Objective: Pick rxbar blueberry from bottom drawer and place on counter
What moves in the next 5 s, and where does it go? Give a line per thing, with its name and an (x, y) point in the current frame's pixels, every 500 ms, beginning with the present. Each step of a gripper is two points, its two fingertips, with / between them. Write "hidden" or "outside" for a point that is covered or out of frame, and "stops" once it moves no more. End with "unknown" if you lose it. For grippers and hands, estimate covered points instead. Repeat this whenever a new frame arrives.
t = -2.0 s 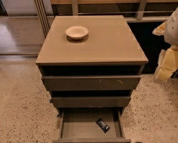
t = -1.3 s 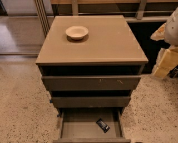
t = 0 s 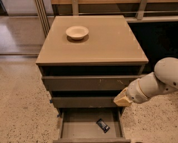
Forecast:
robot gripper: (114, 100)/(116, 103) (112, 115)/(114, 118) (112, 122)/(114, 125) (111, 126)/(114, 128) (111, 127)/(113, 130) (110, 127)/(112, 130) (107, 125)/(109, 128) (107, 125)/(109, 129) (106, 126)/(107, 129) (105, 124)/(105, 129) (105, 121)/(101, 132)

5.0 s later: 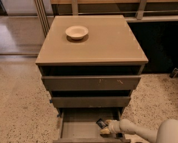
dark blue rxbar blueberry bar: (103, 126) (103, 126) (103, 125) (102, 125) (101, 127) (101, 128) (103, 129) (104, 132) (104, 132) (104, 127) (103, 113)
robot gripper: (105, 121)/(101, 132) (106, 120)/(99, 132) (105, 120)/(98, 131) (104, 120)/(98, 130) (101, 123)/(98, 129) (101, 123)/(99, 130) (103, 123)/(101, 132) (103, 125)/(101, 135) (103, 126)/(102, 136) (102, 121)/(102, 130) (101, 108)/(101, 117)

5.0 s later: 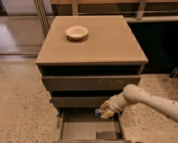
dark blue rxbar blueberry bar: (103, 113) (105, 106) (105, 103) (103, 93) (101, 71) (101, 68) (101, 65) (101, 57) (101, 54) stops
robot gripper: (101, 108)/(101, 117) (102, 100)/(103, 109) (101, 97)/(103, 107) (100, 86)/(101, 96) (98, 64)/(99, 75) (98, 62)/(99, 73) (98, 58)/(98, 68) (98, 51)/(99, 60) (99, 49)/(99, 57) stops

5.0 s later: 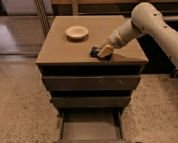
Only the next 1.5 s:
robot gripper: (99, 48)/(99, 56) (100, 47)/(99, 55) (103, 41)/(99, 58) (107, 37)/(100, 61)

